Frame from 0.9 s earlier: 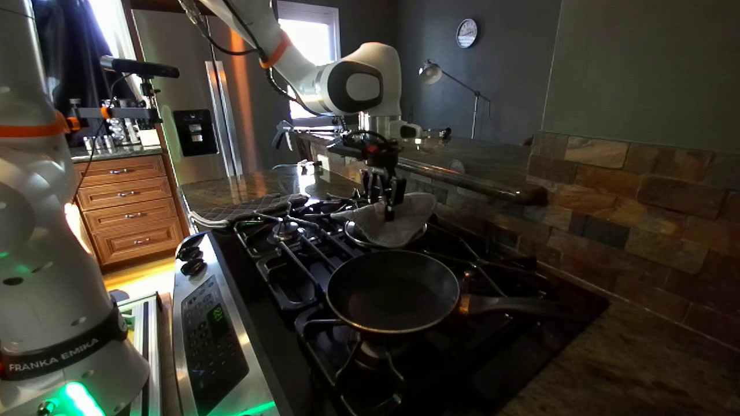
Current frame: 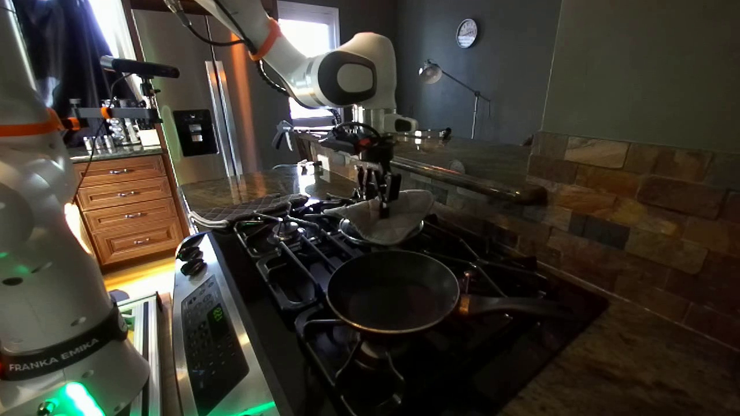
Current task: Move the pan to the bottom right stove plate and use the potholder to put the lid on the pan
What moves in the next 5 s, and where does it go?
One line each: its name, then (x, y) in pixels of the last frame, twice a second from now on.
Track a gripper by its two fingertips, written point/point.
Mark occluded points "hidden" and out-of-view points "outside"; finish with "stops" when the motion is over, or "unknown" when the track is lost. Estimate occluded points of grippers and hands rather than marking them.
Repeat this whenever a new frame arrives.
grey quilted potholder: (385, 216) (382, 216) (380, 216) (377, 223) (375, 231) (376, 238) (381, 243) (382, 250) (382, 256) (383, 262) (384, 268)
glass lid with metal rim: (380, 228) (378, 228) (376, 228) (375, 234) (374, 242) (376, 250) (381, 257) (384, 266) (385, 273) (387, 279) (389, 285)
gripper: (385, 217)/(372, 211) (381, 213)/(368, 208) (380, 215)/(367, 209) (380, 219)/(368, 212) (377, 225)/(366, 216) (375, 236)/(367, 224) (377, 241)/(373, 228) (377, 247)/(376, 233) (376, 253)/(380, 238) (375, 262)/(381, 246) (377, 267)/(383, 251)

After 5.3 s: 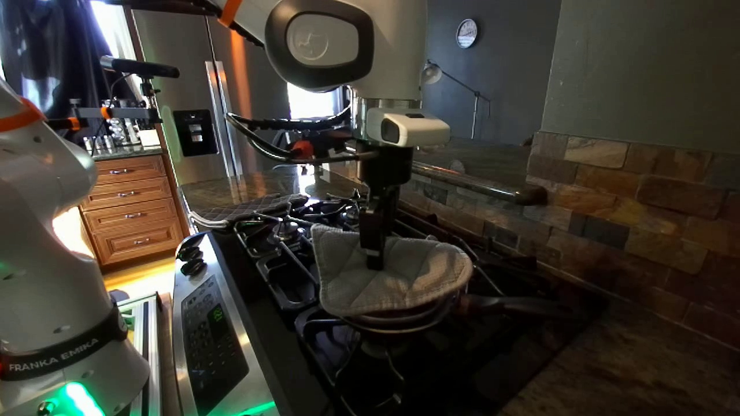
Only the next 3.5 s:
gripper: (376, 268)/(384, 252) (380, 271)/(388, 255) (378, 275)/(386, 259) (378, 275)/(386, 259) (380, 275)/(389, 253) (385, 268)/(396, 242) (390, 249)/(400, 224) (369, 198)/(382, 180)

